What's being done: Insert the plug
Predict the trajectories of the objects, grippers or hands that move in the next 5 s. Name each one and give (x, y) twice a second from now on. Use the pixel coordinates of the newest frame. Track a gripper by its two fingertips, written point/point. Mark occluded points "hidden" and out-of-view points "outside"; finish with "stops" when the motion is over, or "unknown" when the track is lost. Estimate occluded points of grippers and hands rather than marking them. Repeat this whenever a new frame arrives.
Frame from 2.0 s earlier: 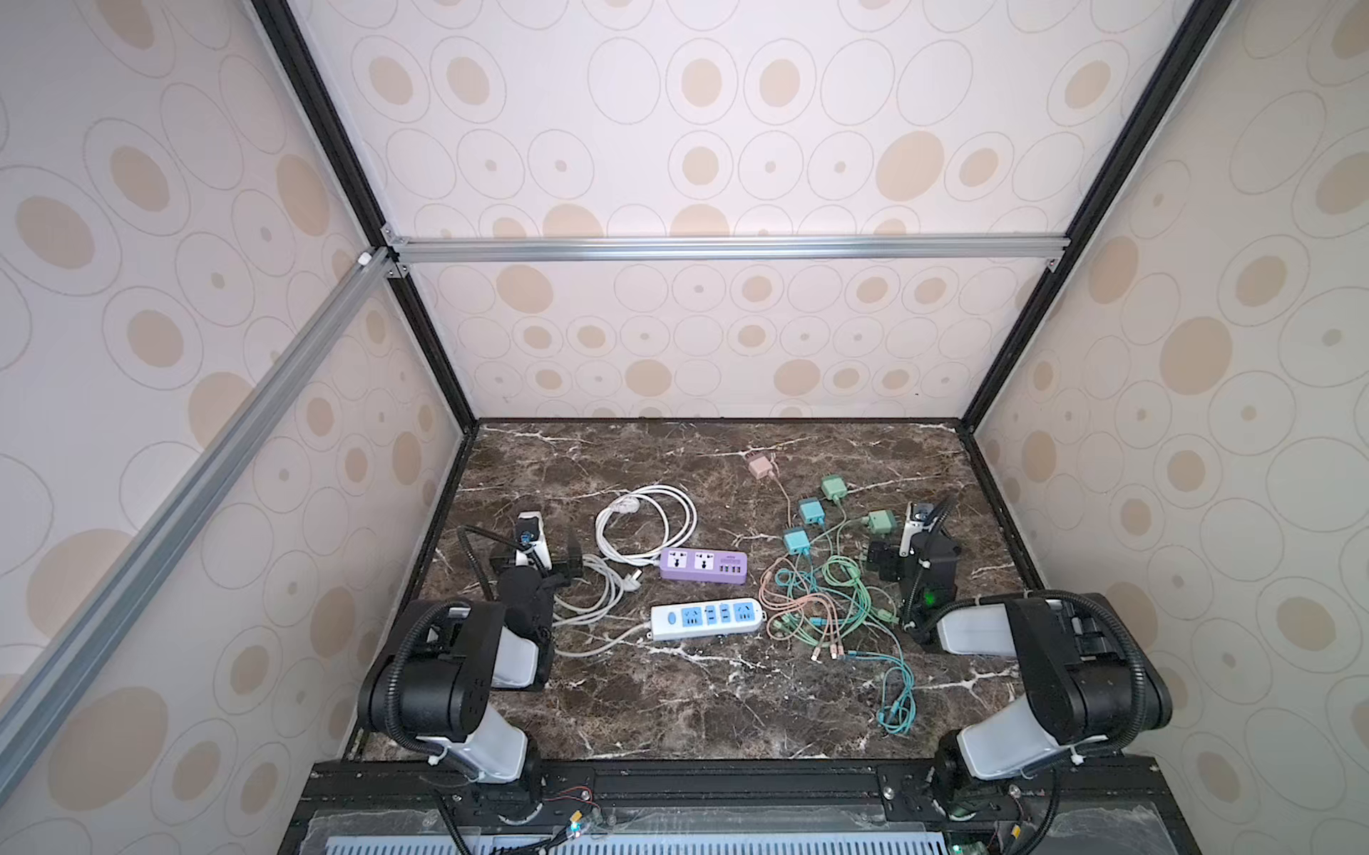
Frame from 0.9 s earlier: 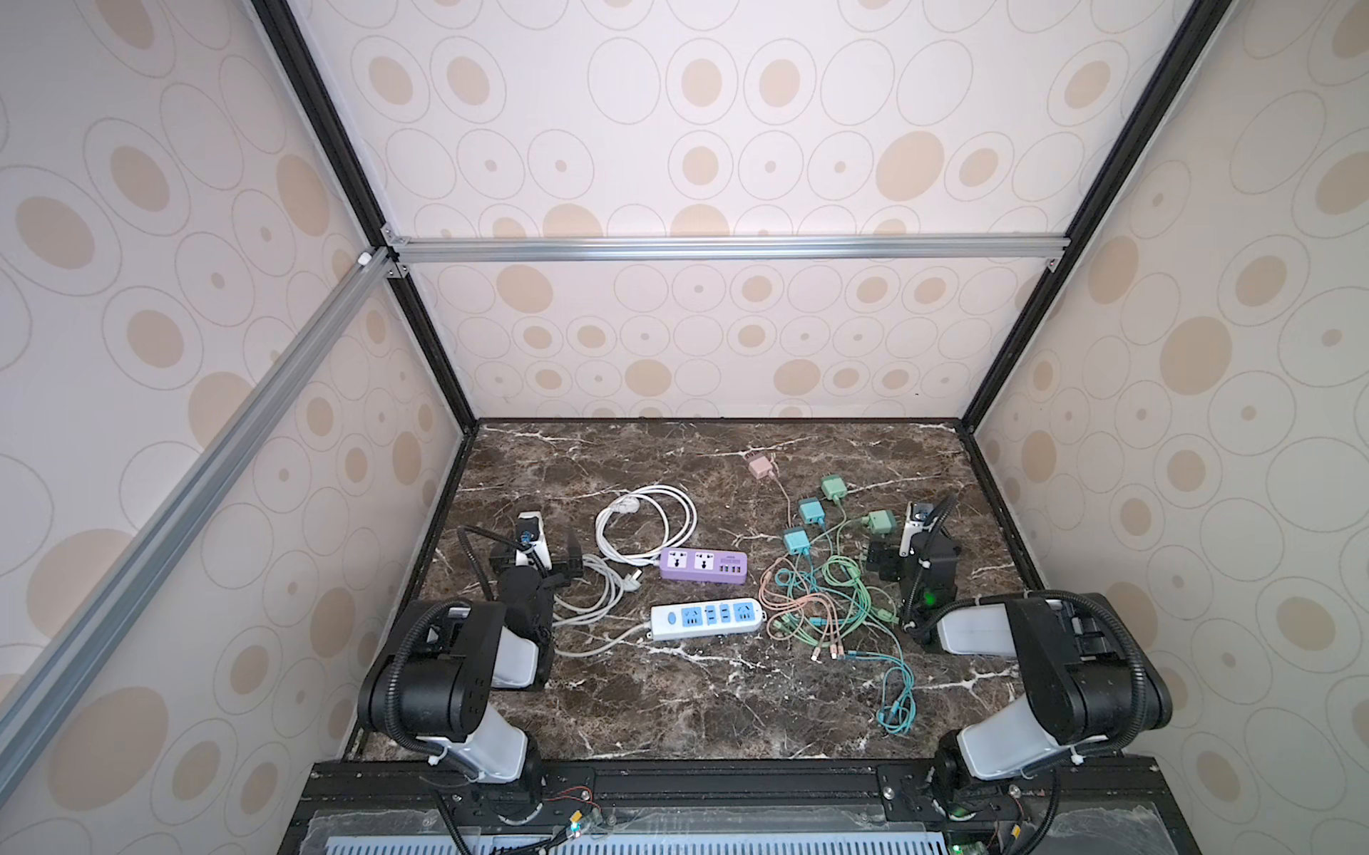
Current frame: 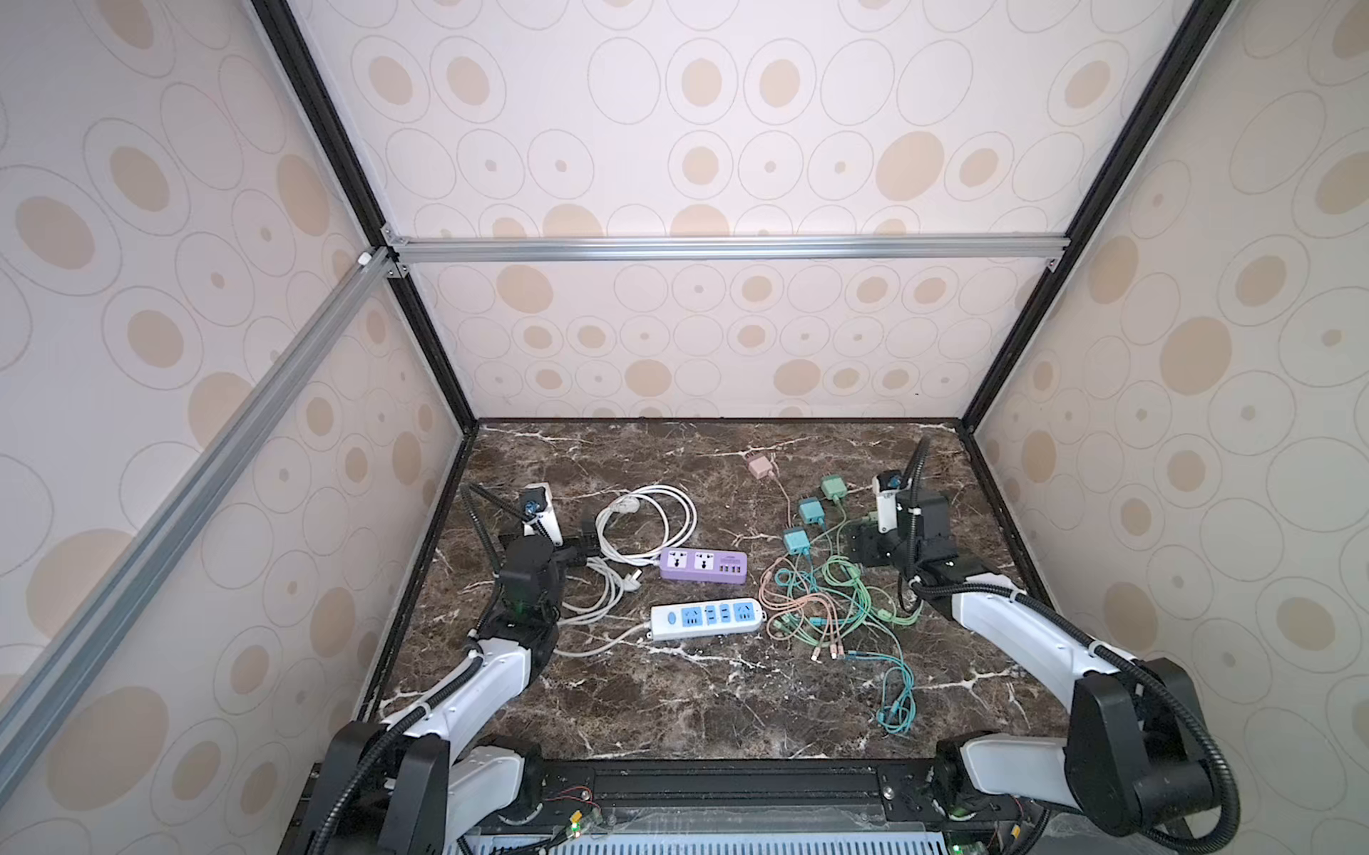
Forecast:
teal charger plug: (798, 543) (798, 543) (798, 543) (798, 543) (798, 543) (785, 523) (766, 528) (757, 536) (757, 540) (759, 537) (755, 517)
robot's left gripper: (529, 512)/(586, 506) (570, 529)/(624, 529) (578, 528)/(631, 530) (578, 528)/(631, 529) (582, 528)/(634, 529) (625, 521)/(668, 528) (691, 516)/(716, 530) (734, 529)/(748, 539) (745, 534)/(752, 538) (746, 532)/(754, 536) (741, 512)/(749, 516)
robot's right gripper: (847, 530)/(892, 525) (790, 546)/(824, 538) (783, 551)/(814, 546) (785, 551)/(811, 546) (788, 549)/(806, 545) (781, 533)/(798, 525) (755, 544)/(770, 526) (745, 549)/(758, 528) (748, 551)/(761, 529) (754, 552)/(772, 527) (786, 537)/(814, 511)

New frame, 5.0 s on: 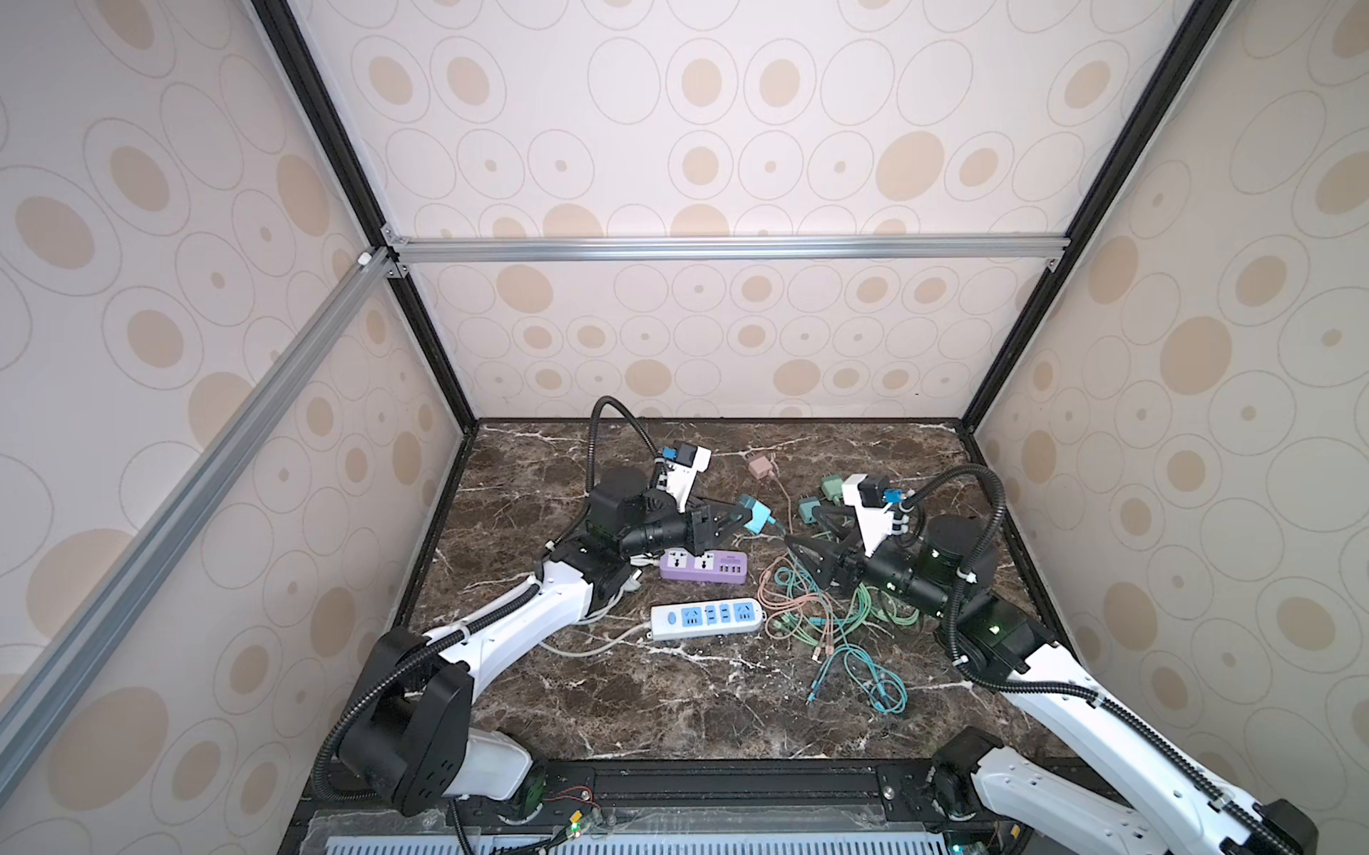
teal charger plug: (755, 515) (755, 479) (753, 477) (751, 479) (748, 481) (744, 478) (741, 468) (725, 420) (701, 428) (696, 475) (692, 505)
robot's left gripper: (741, 509)/(749, 513) (739, 473)/(745, 478) (740, 473)/(743, 480) (738, 477)/(739, 485) (736, 479)/(737, 488) (735, 478)/(735, 488) (701, 484)/(715, 503) (653, 525)/(683, 529) (631, 559)/(658, 558) (639, 565)/(657, 564) (651, 568)/(662, 567)
robot's right gripper: (787, 535)/(814, 511) (772, 525)/(778, 510) (770, 506)/(770, 488) (752, 495)/(751, 478) (747, 486)/(746, 473) (743, 482)/(743, 473) (742, 470)/(745, 461) (724, 413)/(730, 405) (692, 434)/(699, 428) (682, 490)/(687, 482) (684, 513)/(689, 504)

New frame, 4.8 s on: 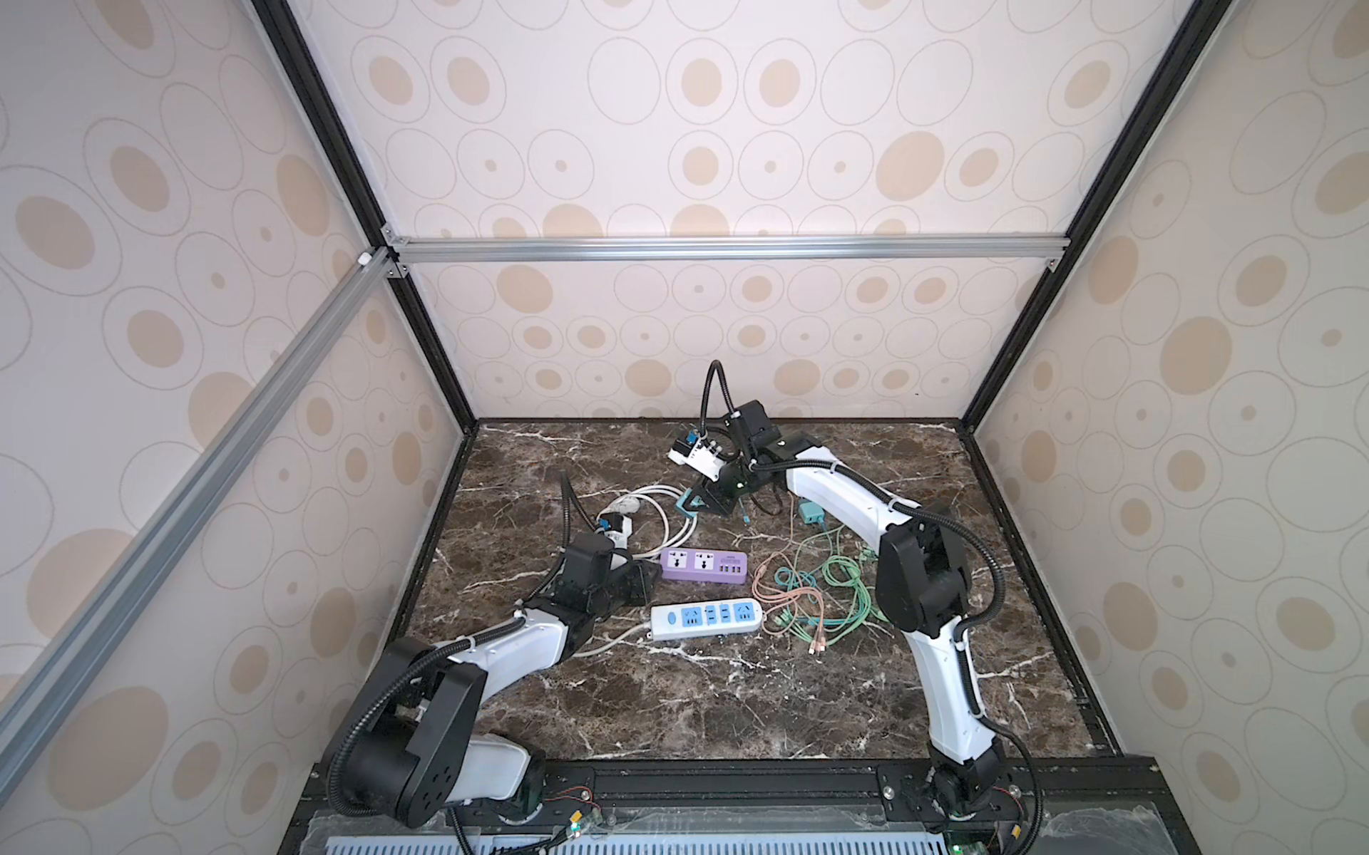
teal charger plug: (693, 500) (691, 511) (688, 521) (685, 530) (683, 536) stops
robot's right gripper: (684, 506)/(689, 497) (682, 519)/(686, 509) (681, 529)/(684, 518) (679, 536)/(682, 525) (679, 545)/(681, 533) stops

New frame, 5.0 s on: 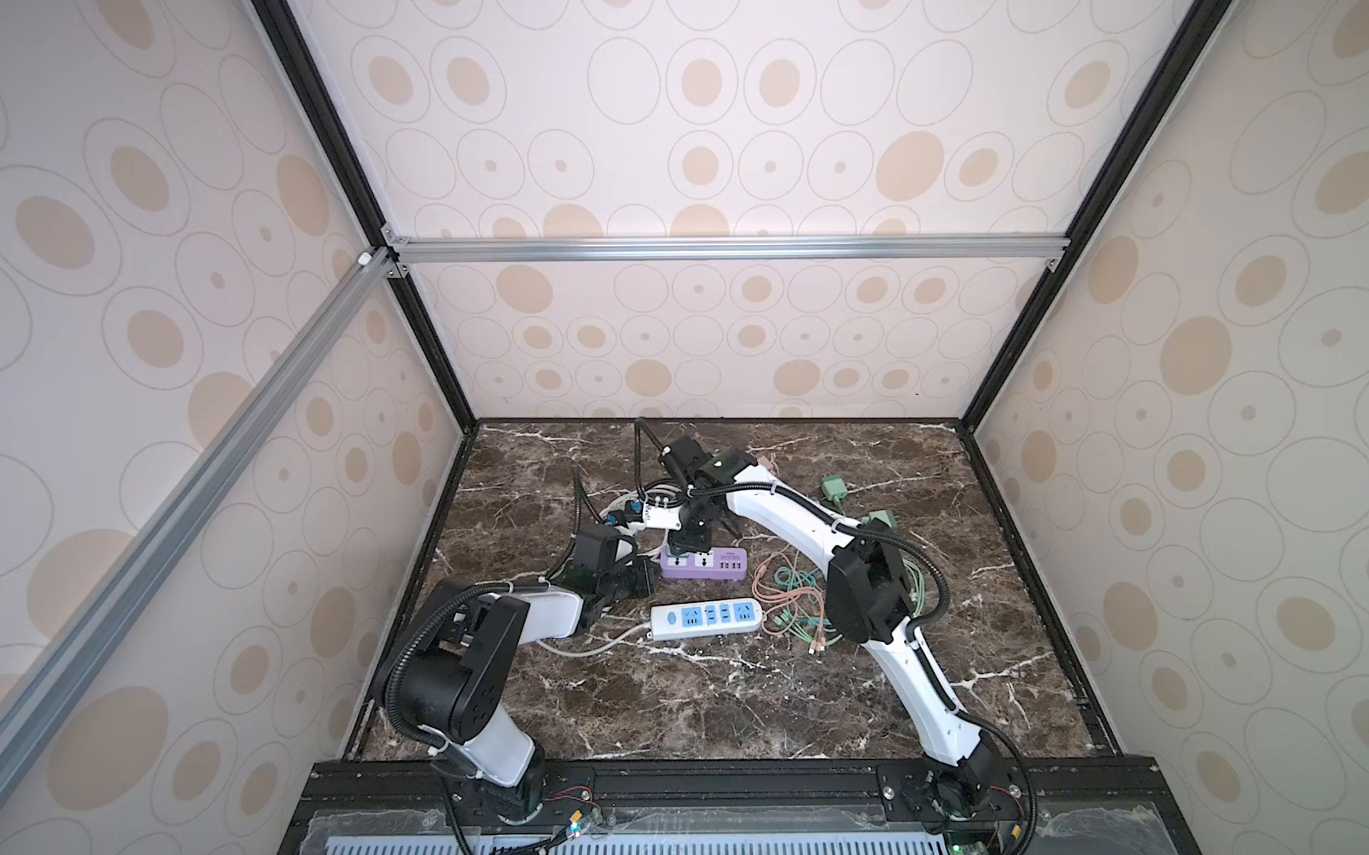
robot's left gripper: (653, 569)/(659, 568) (647, 564)/(655, 563) (647, 550)/(660, 550) (643, 557)/(659, 558) (635, 562)/(658, 563) (629, 561)/(657, 562) (629, 556)/(657, 557) (628, 553)/(657, 554) stops
robot's right gripper: (673, 552)/(674, 540) (674, 552)/(674, 540) (673, 552)/(674, 540) (672, 552)/(674, 540) (670, 553)/(673, 537) (668, 551)/(673, 529) (674, 560)/(682, 532) (685, 572)/(695, 544) (701, 569)/(712, 541) (736, 549)/(754, 526) (775, 531)/(800, 514)

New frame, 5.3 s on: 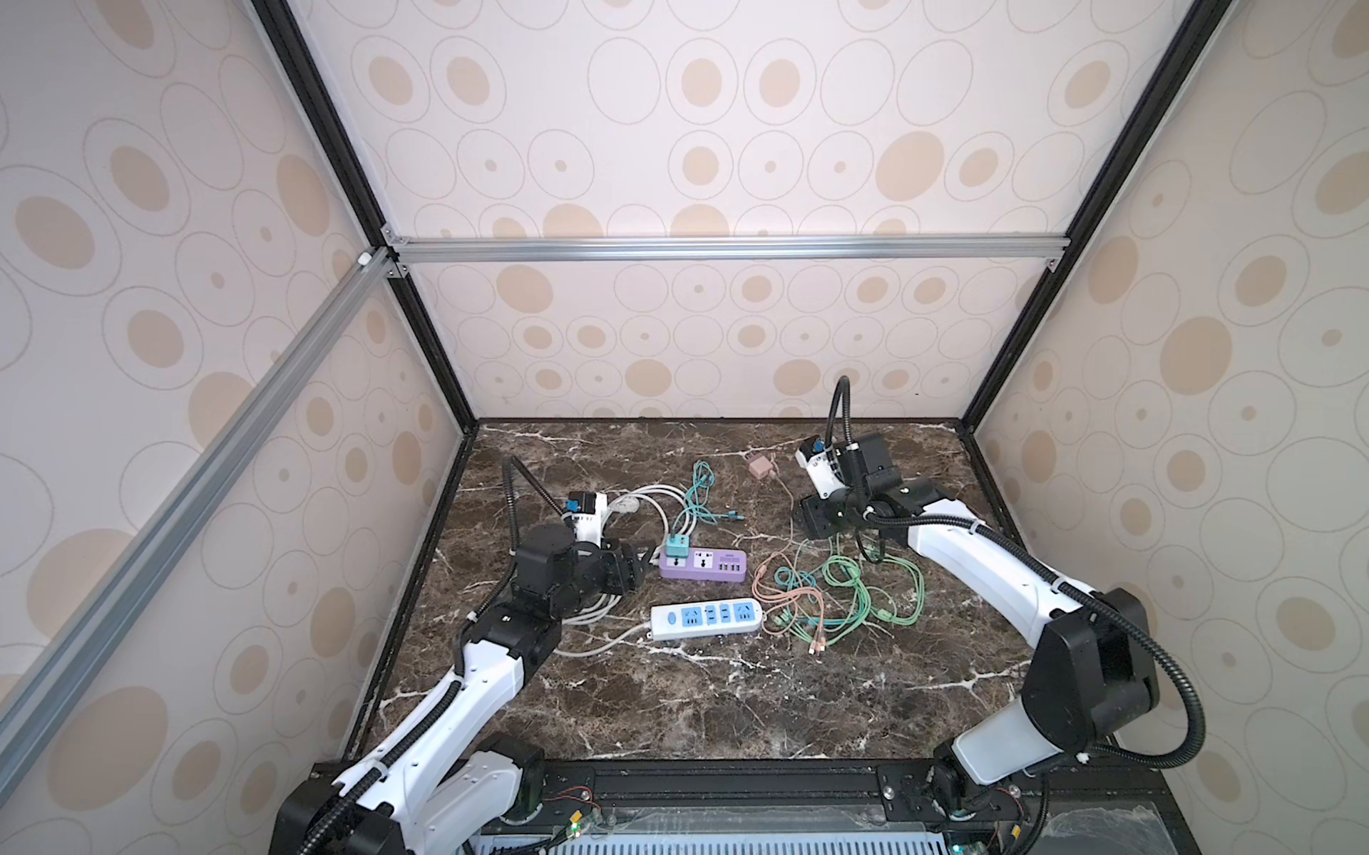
green charger plug: hidden hidden (879, 522) (879, 522) (879, 522) (879, 522) (879, 522) (879, 522) (878, 521) (874, 515) (870, 490)
robot's right gripper: (793, 516)/(821, 503) (815, 503)/(847, 494) (850, 499)/(884, 502) (864, 509)/(897, 520) (859, 508)/(890, 525) (860, 509)/(889, 529) (864, 517)/(890, 538) (863, 511)/(888, 532) (865, 506)/(888, 526) (868, 508)/(884, 521) (863, 483)/(883, 489)

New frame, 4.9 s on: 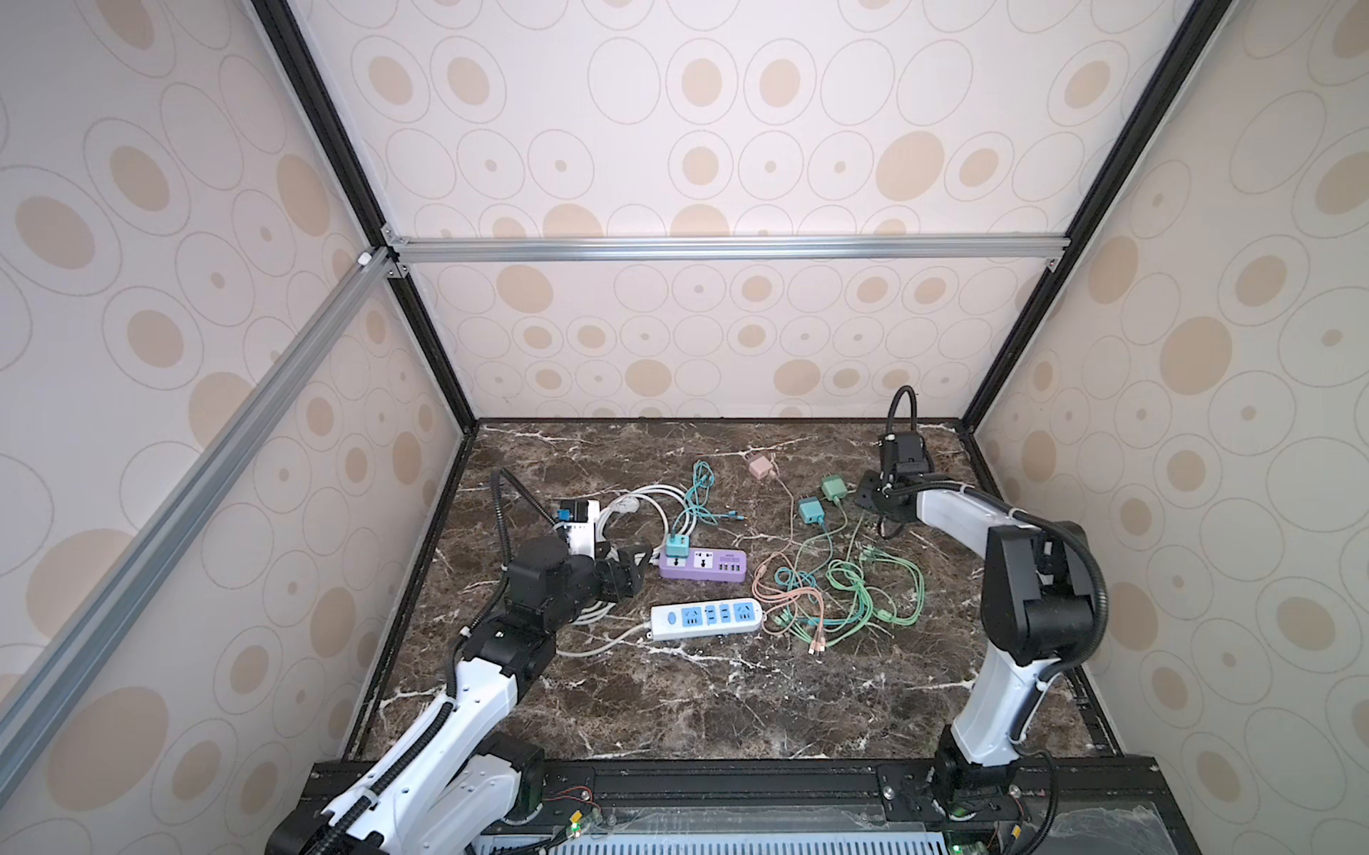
green charger plug: (871, 498) (855, 468) (785, 478) (751, 514) (729, 539) (711, 547) (708, 544) (708, 531) (708, 517) stops
robot's left gripper: (612, 545)/(651, 549) (623, 522)/(662, 529) (656, 521)/(686, 535) (685, 523)/(703, 540) (701, 536)/(717, 550) (710, 540)/(718, 548) (710, 543)/(717, 548) (707, 530)/(715, 535) (700, 512)/(707, 520) (694, 512)/(698, 524) (694, 514)/(696, 527)
robot's right gripper: (864, 495)/(883, 503) (845, 460)/(866, 457) (778, 492)/(791, 472) (748, 534)/(754, 508) (729, 557)/(732, 530) (719, 565)/(721, 537) (720, 558)/(722, 531) (741, 565)/(759, 522) (723, 564)/(731, 541) (718, 548)/(718, 525) (711, 534)/(708, 510)

